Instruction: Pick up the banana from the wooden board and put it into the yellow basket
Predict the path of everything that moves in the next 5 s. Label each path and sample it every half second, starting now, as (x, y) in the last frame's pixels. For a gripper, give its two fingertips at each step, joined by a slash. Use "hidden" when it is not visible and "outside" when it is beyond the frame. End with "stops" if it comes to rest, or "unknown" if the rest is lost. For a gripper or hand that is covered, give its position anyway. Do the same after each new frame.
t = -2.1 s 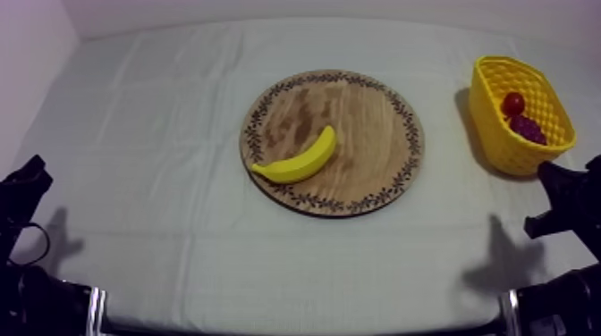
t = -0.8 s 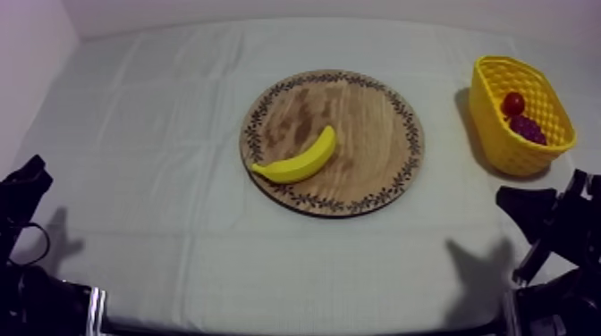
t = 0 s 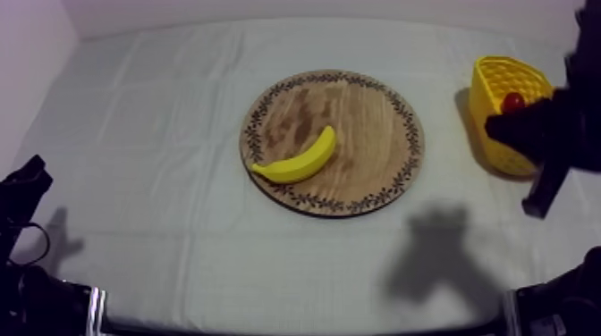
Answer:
robot's right gripper: (491, 119)/(491, 119) (427, 35)/(427, 34) (331, 19)/(331, 18) (316, 15)/(316, 15) (313, 25)/outside (325, 60)/outside (333, 123)/(305, 57) (338, 162)/(317, 104) (322, 179)/(304, 126) (317, 175)/(306, 136) (316, 164)/(310, 144)

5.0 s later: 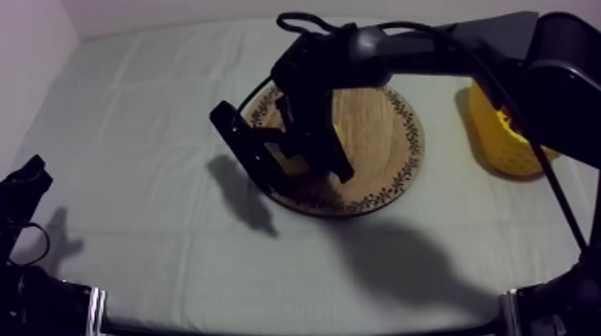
yellow banana: (300, 158) (296, 106) (291, 55) (339, 34) (400, 20) (458, 17) (513, 31) (568, 62) (551, 82) (533, 103) (522, 110)
robot's right gripper: (316, 164)/(310, 144) (316, 116)/(310, 94) (327, 57)/(319, 29) (345, 44)/(345, 17) (385, 23)/(395, 4) (445, 16)/(459, 4) (500, 34)/(515, 27) (556, 63)/(571, 58) (547, 82)/(562, 77) (515, 103)/(531, 99) (503, 117)/(536, 108)

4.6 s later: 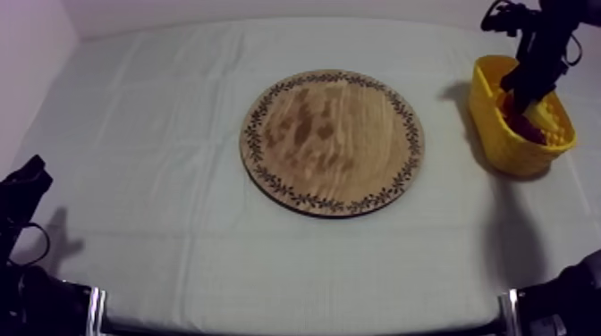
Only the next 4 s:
yellow banana: (530, 107) (521, 111) (512, 115) stops
robot's right gripper: (512, 106)/(528, 102) (500, 119)/(539, 108) (507, 104)/(548, 91) (524, 70)/(569, 60) (545, 67)/(591, 56) (548, 90)/(581, 79) (546, 143)/(549, 141) (547, 159)/(548, 159) (540, 171)/(540, 171)

